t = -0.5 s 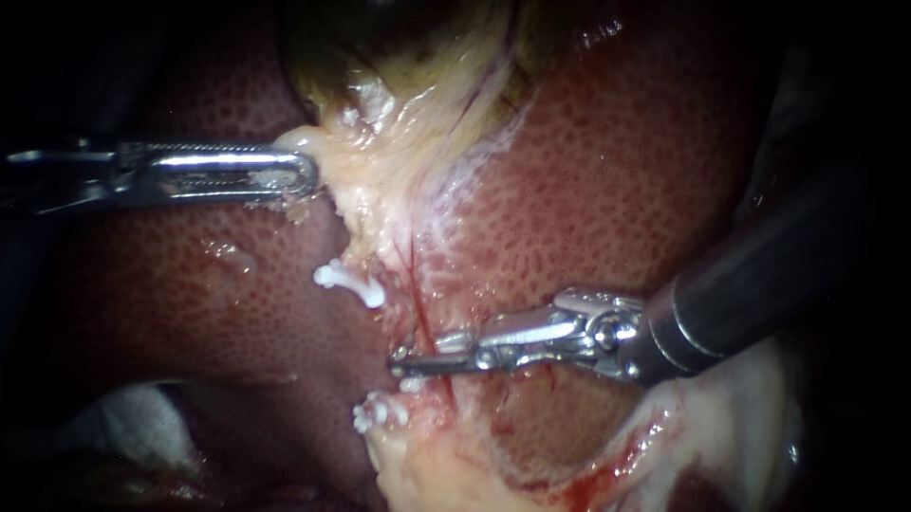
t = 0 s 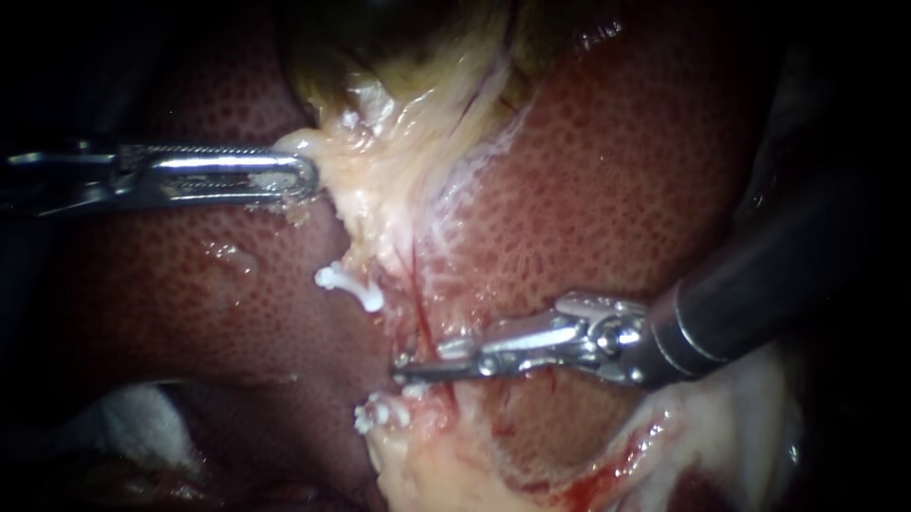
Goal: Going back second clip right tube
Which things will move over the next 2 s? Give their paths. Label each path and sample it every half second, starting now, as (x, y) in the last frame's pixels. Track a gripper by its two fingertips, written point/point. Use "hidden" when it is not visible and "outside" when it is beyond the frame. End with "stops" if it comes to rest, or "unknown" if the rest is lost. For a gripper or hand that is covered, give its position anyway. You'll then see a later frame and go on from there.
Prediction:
white surgical clip: (436, 358) (433, 356) (431, 354) (443, 353) (454, 351)
white surgical clip: (350, 286) (351, 284) (352, 282) (374, 285) (397, 289)
left gripper: (316, 168)/(317, 182) (314, 167)/(315, 181) (312, 166)/(313, 181) (352, 183)/(354, 199) (391, 201)/(394, 218)
right gripper: (399, 360)/(394, 377) (448, 324)/(447, 366) (498, 289)/(500, 354) (525, 270)/(529, 340) (552, 250)/(558, 326)

